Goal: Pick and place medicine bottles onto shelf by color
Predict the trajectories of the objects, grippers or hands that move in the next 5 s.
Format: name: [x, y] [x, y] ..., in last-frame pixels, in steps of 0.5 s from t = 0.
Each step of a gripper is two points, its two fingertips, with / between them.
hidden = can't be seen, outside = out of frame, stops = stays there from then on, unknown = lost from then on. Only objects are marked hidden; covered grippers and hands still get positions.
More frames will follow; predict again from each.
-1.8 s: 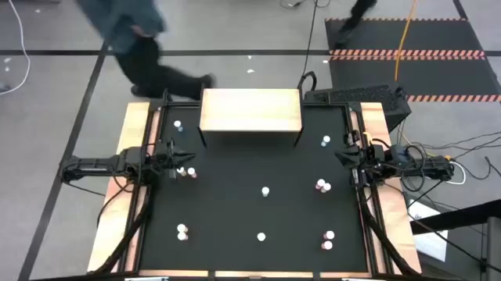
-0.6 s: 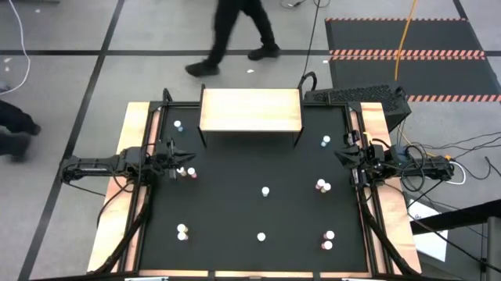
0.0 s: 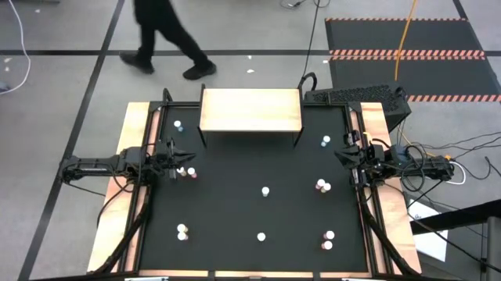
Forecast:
left gripper: [196, 154]/[196, 155] [196, 154]/[196, 155] [196, 154]/[196, 155] [196, 149]/[196, 151] [196, 145]/[196, 147] [199, 142]/[199, 145] [202, 141]/[203, 146] [204, 145]/[206, 153] [204, 149]/[207, 158] stops
right gripper: [334, 152]/[334, 154] [334, 152]/[334, 154] [337, 151]/[337, 152] [323, 144]/[323, 147] [320, 139]/[321, 143] [322, 138]/[320, 146] [325, 134]/[320, 146] [326, 131]/[321, 143] [327, 135]/[322, 144] stops

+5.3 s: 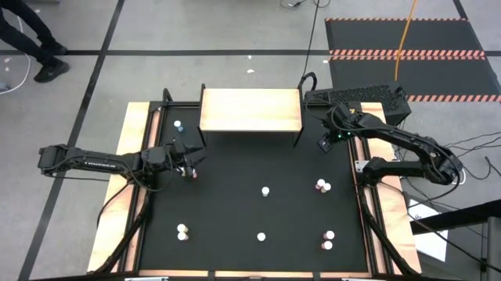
right gripper: [327, 138]/[323, 144] [326, 119]/[322, 125] [324, 100]/[320, 106] [319, 89]/[315, 95] [308, 89]/[305, 96] [298, 90]/[294, 96] [293, 91]/[289, 97] [293, 92]/[289, 99] [293, 93]/[288, 99] [294, 89]/[288, 99] [297, 102]/[292, 116]

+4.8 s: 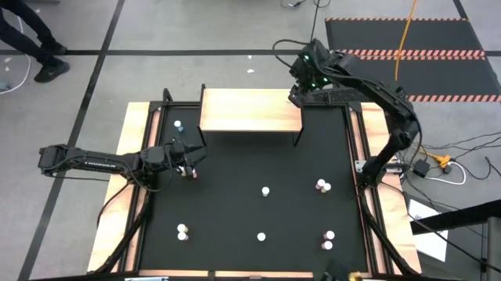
left gripper: [205, 147]/[207, 155] [206, 151]/[207, 162] [207, 157]/[209, 168] [211, 162]/[211, 174] [215, 163]/[215, 176] [217, 161]/[217, 174] [219, 158]/[219, 172] [220, 155]/[221, 168] [220, 151]/[220, 164] stops
right gripper: [296, 86]/[290, 98] [298, 126]/[294, 144] [289, 152]/[289, 168] [288, 165]/[289, 181] [281, 180]/[283, 194] [271, 176]/[273, 190] [261, 172]/[263, 187] [256, 172]/[259, 187] [260, 177]/[262, 192] [263, 183]/[265, 197] [264, 187]/[265, 195]

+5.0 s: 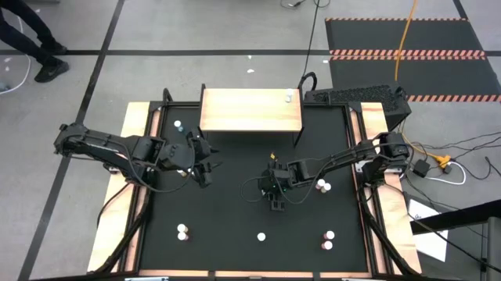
blue bottle with white cap: [265, 192] [265, 190] [274, 155] [283, 125] [289, 100] [289, 100] [288, 100] [288, 100] hidden hidden hidden
left gripper: [220, 151]/[223, 162] [220, 151]/[223, 162] [221, 141]/[224, 154] [222, 127]/[227, 139] [224, 116]/[229, 126] [223, 118]/[228, 128] [221, 119]/[227, 129] [219, 119]/[225, 128] [195, 118]/[202, 124] [185, 114]/[193, 123] [179, 116]/[189, 122]
right gripper: [264, 187]/[265, 195] [264, 186]/[265, 194] [274, 151]/[276, 158] [283, 121]/[284, 129] [290, 96]/[289, 104] [289, 95]/[288, 104] [288, 94]/[288, 105] [287, 89]/[285, 102] [278, 78]/[272, 91] [255, 92]/[252, 106] [245, 104]/[243, 117]

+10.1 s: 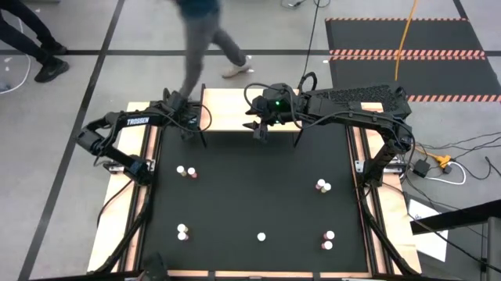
left gripper: [177, 122]/[182, 127] [177, 118]/[184, 123] [178, 114]/[184, 119] [177, 112]/[183, 116] [175, 109]/[181, 114] [178, 113]/[184, 118] [178, 114]/[185, 118] [178, 114]/[184, 117] [176, 112]/[183, 115] [173, 113]/[181, 116] [168, 116]/[176, 119]

